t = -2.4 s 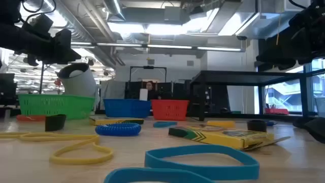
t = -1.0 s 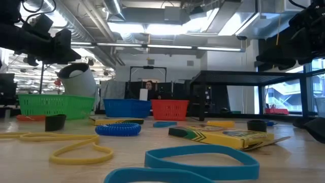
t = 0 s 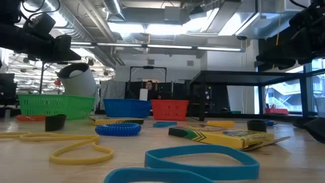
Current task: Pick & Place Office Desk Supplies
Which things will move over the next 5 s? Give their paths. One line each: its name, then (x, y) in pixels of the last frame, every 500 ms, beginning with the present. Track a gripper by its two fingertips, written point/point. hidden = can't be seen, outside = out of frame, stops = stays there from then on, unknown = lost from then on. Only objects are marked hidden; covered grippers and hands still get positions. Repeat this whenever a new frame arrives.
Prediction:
blue rubber band: hidden hidden hidden hidden hidden hidden hidden hidden hidden (19, 108) (100, 62)
robot's left gripper: (77, 58)/(81, 58) (89, 52)/(91, 51) (91, 27)/(92, 23) (106, 12)/(106, 4) (94, 51)/(94, 43) outside outside outside outside (21, 90)/(21, 90) (140, 25)/(140, 25)
robot's right gripper: (263, 53)/(257, 58) (269, 45)/(259, 52) (265, 23)/(257, 32) (261, 8)/(256, 16) (258, 12)/(254, 17) stops

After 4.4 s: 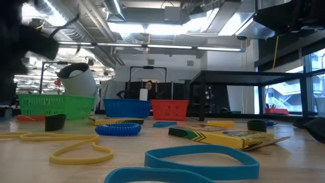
blue rubber band: (3, 117) (84, 71) (165, 24) (168, 78) hidden hidden hidden hidden hidden hidden hidden
robot's left gripper: outside (124, 33)/(124, 33) (167, 21)/(167, 21) (171, 75)/(171, 75) (170, 98)/(171, 98) (172, 97)/(173, 97) (171, 98)/(174, 97) (183, 62)/(183, 56) (104, 85)/(95, 85) (89, 111)/(79, 115) (90, 119)/(83, 123)

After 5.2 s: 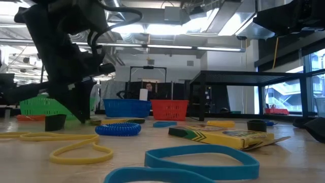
yellow Crayola crayon box: (117, 121) (119, 121) (137, 103) (145, 75) (132, 79) (118, 82) hidden hidden hidden hidden hidden
blue plastic basket: (127, 108) (127, 108) (127, 108) (127, 108) (127, 108) (127, 108) (117, 108) stops
robot's left gripper: (88, 120)/(86, 121) (89, 117)/(89, 118) (124, 79)/(124, 79) (137, 51)/(137, 51) (131, 31)/(131, 31) (126, 57)/(126, 57) (125, 64)/(125, 64) (130, 65)/(130, 65) (126, 58)/(125, 58) (101, 44)/(99, 38) (76, 90)/(80, 88)

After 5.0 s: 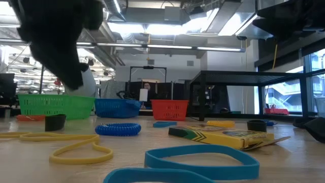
wide black band: (55, 123) (52, 122) (49, 121) (80, 94) (144, 35) (154, 20) (160, 48) (162, 93) hidden hidden hidden
robot's left gripper: (76, 90)/(80, 88) (52, 125)/(60, 129) (52, 131)/(55, 134) (81, 104)/(81, 104) (171, 22)/(171, 22) outside (176, 58)/(176, 58) (170, 90)/(170, 90) (171, 99)/(171, 99) stops
robot's right gripper: (257, 13)/(253, 22) (256, 18)/(251, 27) (256, 19)/(251, 28) (256, 19)/(251, 29) (256, 20)/(251, 29) (256, 22)/(251, 32) stops

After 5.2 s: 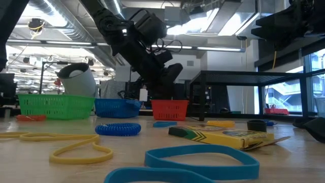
orange spiral coil band: (31, 118) (31, 118) (31, 118) (31, 118) (31, 118) (31, 118) (31, 118) (31, 118) (25, 119) (24, 118) (74, 95)
robot's left gripper: (171, 97)/(176, 97) (181, 65)/(185, 63) (92, 76)/(96, 73) (28, 76)/(41, 79) (27, 80)/(40, 86) (14, 104)/(26, 112) (20, 114)/(32, 121) (27, 117)/(38, 123) (23, 121)/(30, 122) (27, 121)/(27, 122) (76, 97)/(76, 97)

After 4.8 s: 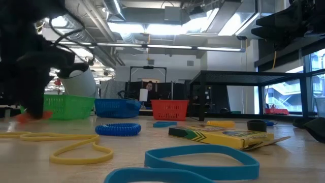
orange spiral coil band: (34, 116) (94, 85) hidden (134, 40) (76, 77) (58, 87) (60, 90) hidden hidden hidden hidden
robot's left gripper: (40, 117)/(40, 117) (142, 38)/(142, 37) outside (140, 37)/(140, 37) (85, 81)/(86, 81) (66, 88)/(66, 88) (72, 94)/(73, 94) (71, 99)/(72, 99) (70, 98)/(74, 100) (64, 91)/(70, 94) (106, 75)/(110, 74)

